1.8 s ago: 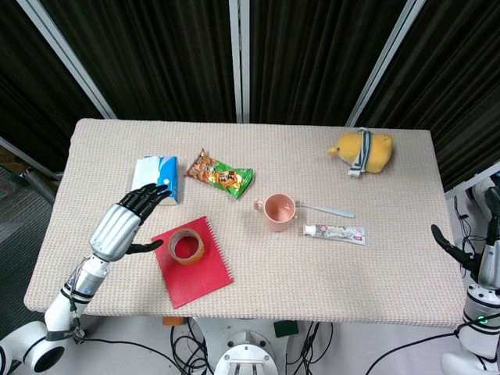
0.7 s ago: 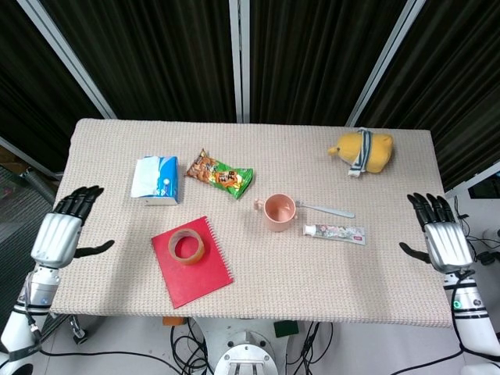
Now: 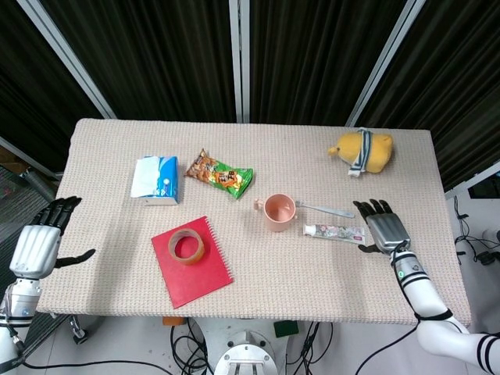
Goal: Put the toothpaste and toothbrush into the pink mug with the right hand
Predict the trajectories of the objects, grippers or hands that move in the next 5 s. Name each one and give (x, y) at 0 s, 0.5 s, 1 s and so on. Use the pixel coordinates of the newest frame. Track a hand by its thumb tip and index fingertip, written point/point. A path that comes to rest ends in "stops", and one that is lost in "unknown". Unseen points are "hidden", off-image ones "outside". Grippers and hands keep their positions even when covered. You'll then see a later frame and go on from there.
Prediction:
toothpaste tube: (334, 233) (334, 233) (334, 233) (334, 233) (333, 231) (334, 227) (348, 214) (362, 191) (358, 180) (346, 180) (334, 182)
left robot hand: (95, 251)/(82, 198) (94, 252)/(80, 201) (92, 252)/(79, 201) (91, 252)/(79, 200) (92, 252)/(80, 200) (92, 252)/(80, 200) (91, 251)/(80, 200) (89, 251)/(78, 199) (85, 251)/(73, 200) (82, 252)/(67, 201) (79, 251)/(64, 200)
right robot hand: (359, 246)/(353, 202) (347, 243)/(343, 211) (342, 243)/(339, 215) (338, 243)/(336, 219) (335, 240)/(335, 220) (336, 236)/(338, 218) (350, 223)/(354, 206) (367, 200)/(368, 181) (362, 189)/(358, 170) (344, 189)/(337, 173) (332, 189)/(322, 178)

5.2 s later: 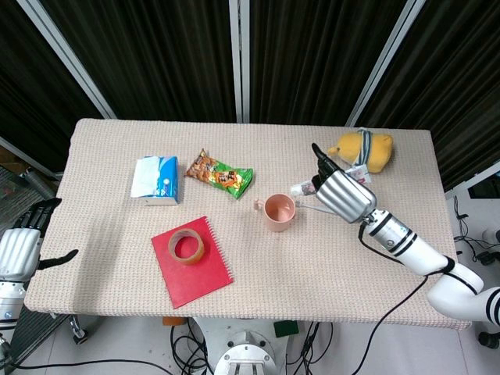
toothpaste tube: (329, 183) (313, 188) (305, 194) (300, 194) (294, 197) (290, 200) (289, 201) (287, 202) (288, 201) (286, 204) (285, 205)
left robot hand: (78, 251)/(62, 199) (76, 249)/(59, 198) (73, 248)/(54, 197) (72, 248)/(52, 198) (70, 249)/(49, 199) (67, 250)/(46, 200) (67, 250)/(46, 200) (65, 250)/(44, 200) stops
right robot hand: (328, 188)/(316, 180) (320, 191)/(316, 179) (312, 196)/(304, 186) (309, 195)/(298, 185) (302, 198)/(289, 189) (298, 200)/(286, 191) (297, 202)/(285, 193) (294, 203)/(282, 195) (297, 201)/(281, 192) (296, 199)/(270, 192) (295, 199)/(252, 192)

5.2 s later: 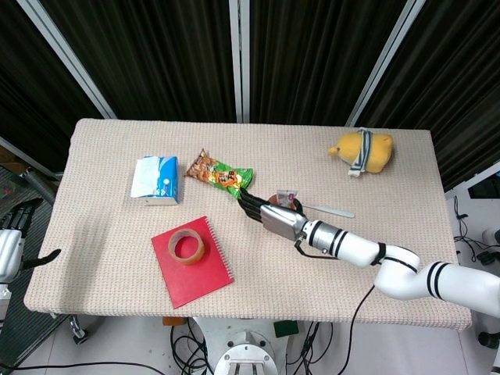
right robot hand: (295, 199)/(244, 193) (299, 189)/(241, 180) (326, 196)/(304, 162) (340, 214)/(335, 184) (334, 222)/(332, 201) (330, 222)/(330, 204) (329, 220)/(328, 205) (328, 219)/(327, 205) stops

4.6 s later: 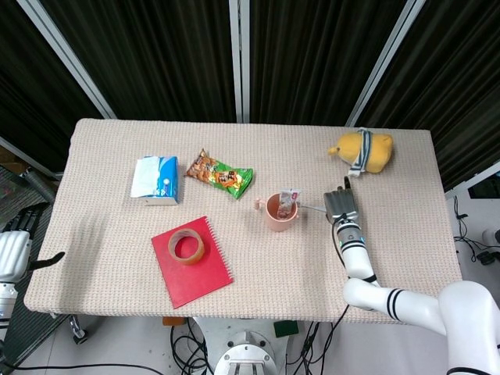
pale blue toothbrush: (325, 209) (325, 209) (327, 202) (331, 191) (341, 164) (331, 164) (319, 174) (308, 186) (301, 192) (294, 197) (288, 204)
right robot hand: (327, 216)/(327, 206) (327, 216)/(327, 206) (330, 209)/(330, 199) (335, 198)/(336, 186) (348, 172)/(346, 156) (336, 170)/(327, 160) (324, 176)/(319, 168) (314, 185)/(311, 179) (308, 187)/(304, 183) (302, 193)/(296, 188) (296, 197)/(288, 191)

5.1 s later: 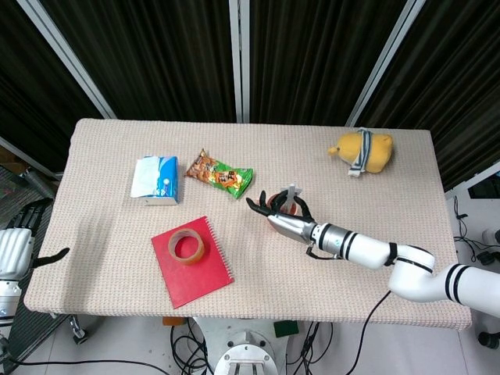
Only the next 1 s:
pale blue toothbrush: (287, 205) (275, 203) (273, 201)
right robot hand: (295, 198)/(287, 191) (287, 197)/(269, 186) (328, 196)/(297, 176)

